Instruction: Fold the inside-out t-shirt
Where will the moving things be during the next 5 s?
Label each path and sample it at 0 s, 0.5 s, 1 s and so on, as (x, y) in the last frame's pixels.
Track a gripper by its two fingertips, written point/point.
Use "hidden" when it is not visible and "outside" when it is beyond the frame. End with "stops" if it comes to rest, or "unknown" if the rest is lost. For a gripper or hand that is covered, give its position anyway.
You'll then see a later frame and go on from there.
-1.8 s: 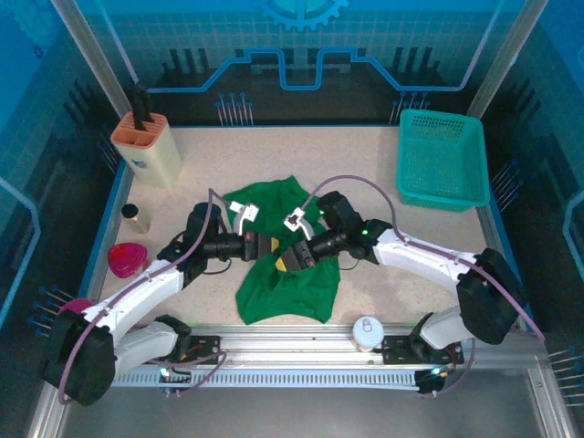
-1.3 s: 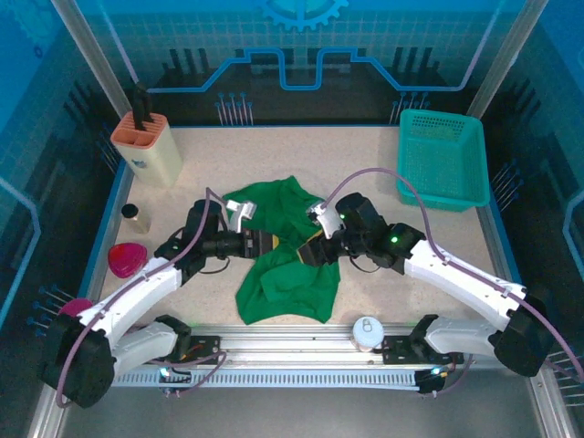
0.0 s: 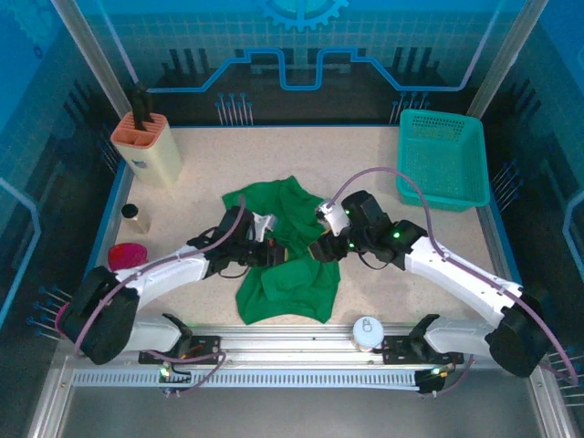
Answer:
robot's left gripper: (287, 256)/(287, 256) (277, 241)/(283, 240) (277, 254)/(286, 252) (285, 259)/(291, 258) (290, 238)/(290, 238) (273, 233)/(273, 233) (263, 241)/(276, 232) (263, 250)/(279, 245) (264, 253)/(264, 253) (268, 246)/(288, 252) (317, 295)/(322, 317)
robot's right gripper: (311, 247)/(323, 238) (304, 279)/(312, 267) (310, 271)/(319, 258) (312, 266)/(321, 253) (298, 297)/(300, 274) (303, 266)/(309, 250) (299, 253)/(308, 241) (319, 231)/(345, 214) (320, 244)/(341, 236) (338, 240)/(366, 238) (362, 223)/(389, 232)

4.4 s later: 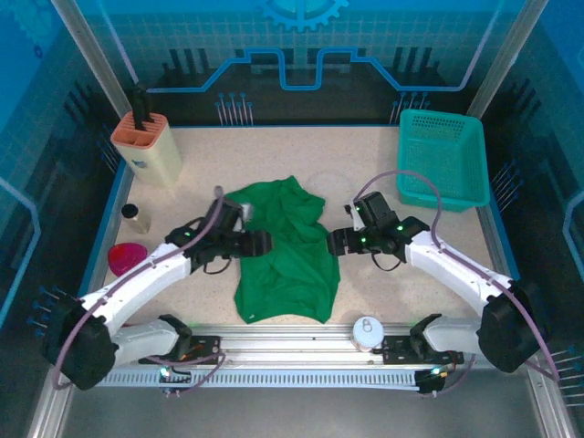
green t-shirt: (282, 250) (282, 250) (282, 244) (282, 235) (275, 222) (266, 207) (254, 189) (270, 187) (290, 158) (280, 174) (297, 126)
robot's left gripper: (249, 245)/(268, 243) (315, 291)/(322, 313) (331, 297)/(331, 297) (313, 207)/(314, 207) (303, 190)/(303, 190) (256, 141)/(257, 141) (189, 105)/(189, 105) (230, 89)/(230, 89) (206, 89)/(206, 89) (235, 79)/(235, 79) (237, 41)/(237, 41)
robot's right gripper: (332, 244)/(358, 240) (359, 224)/(385, 232) (370, 225)/(396, 235) (329, 246)/(349, 238) (293, 287)/(308, 272) (307, 210)/(308, 209) (310, 214)/(310, 212) (343, 101)/(344, 101) (354, 173)/(355, 171) (337, 98)/(338, 97) (339, 41)/(340, 41)

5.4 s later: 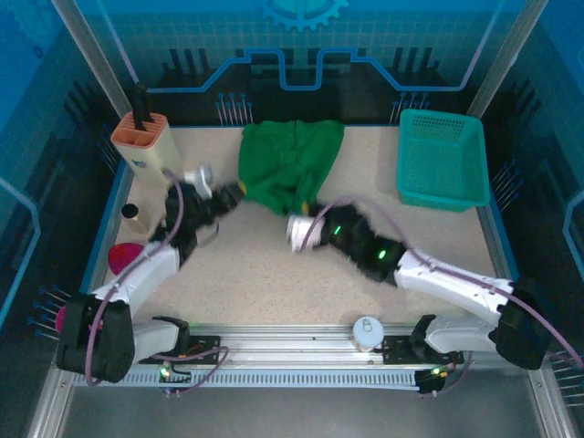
green t-shirt: (288, 162) (287, 192) (285, 206) (283, 220) (282, 231) (287, 235) (288, 243) stops
robot's left gripper: (241, 188)/(244, 185) (238, 224)/(249, 215) (260, 247)/(267, 244) (269, 295)/(283, 292) (276, 244)/(289, 240) (278, 244)/(278, 244) (276, 262)/(282, 260) (269, 256)/(280, 256) (281, 258)/(290, 264) (281, 242)/(290, 250) (280, 250)/(289, 258)
robot's right gripper: (304, 211)/(305, 205) (306, 269)/(312, 247) (302, 268)/(307, 265) (313, 242)/(324, 239) (305, 245)/(306, 245) (329, 245)/(337, 244) (301, 243)/(311, 236) (296, 252)/(296, 252) (307, 227)/(313, 226) (316, 251)/(323, 240) (320, 233)/(328, 221)

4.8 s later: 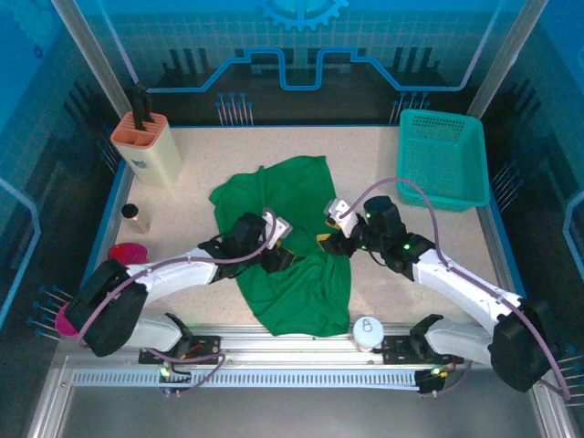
robot's left gripper: (279, 245)/(292, 255) (284, 252)/(284, 252) (284, 235)/(284, 235) (281, 233)/(281, 233) (271, 225)/(271, 225) (274, 235)/(276, 233) (261, 237)/(267, 233) (274, 266)/(274, 266) (274, 271)/(274, 271) (269, 263)/(269, 263) (271, 266)/(271, 266)
robot's right gripper: (319, 237)/(327, 223) (317, 243)/(323, 230) (296, 261)/(297, 258) (280, 246)/(288, 235) (285, 244)/(285, 243) (271, 270)/(269, 267) (288, 284)/(286, 264) (288, 253)/(293, 244) (285, 258)/(286, 258) (307, 251)/(314, 246) (287, 249)/(292, 240)

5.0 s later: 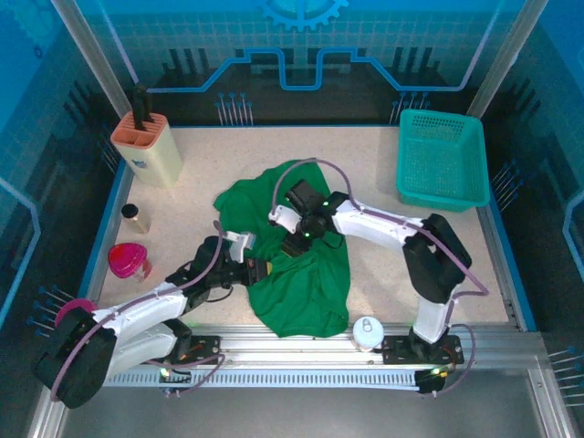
robot's left gripper: (271, 266)/(271, 266) (262, 271)/(262, 271) (267, 271)/(274, 271) (275, 255)/(284, 255) (277, 249)/(287, 249) (292, 241)/(292, 241) (272, 260)/(280, 262) (275, 260)/(284, 260) (280, 264)/(289, 272) (291, 260)/(294, 264) (301, 253)/(301, 253)
robot's right gripper: (287, 250)/(293, 241) (300, 235)/(301, 235) (310, 251)/(317, 247) (296, 248)/(306, 238) (300, 232)/(301, 232) (302, 231)/(302, 231) (319, 286)/(325, 282) (296, 287)/(305, 275) (314, 254)/(315, 253) (315, 253)/(315, 253) (323, 245)/(326, 242)

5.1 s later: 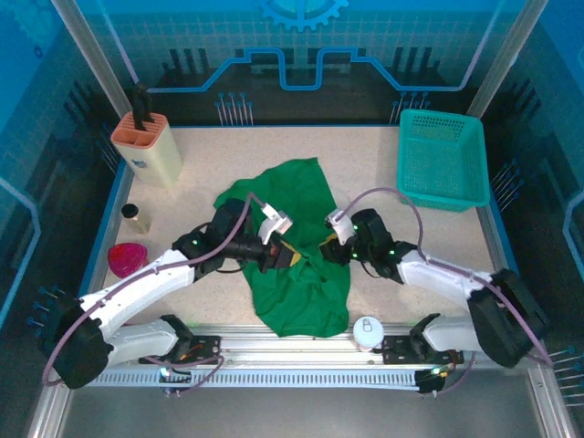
robot's left gripper: (299, 256)/(299, 256) (293, 255)/(293, 255) (294, 253)/(294, 253) (294, 253)/(294, 253) (287, 256)/(287, 256) (281, 268)/(281, 268) (263, 248)/(263, 248) (252, 251)/(254, 250) (233, 270)/(248, 254) (233, 258)/(249, 245) (235, 257)/(245, 252)
robot's right gripper: (321, 246)/(328, 240) (306, 287)/(305, 270) (311, 267)/(313, 251) (317, 266)/(318, 262) (303, 303)/(303, 303) (305, 307)/(302, 290) (302, 311)/(299, 293) (294, 293)/(295, 270) (281, 295)/(281, 282) (291, 284)/(292, 268) (291, 284)/(291, 268)

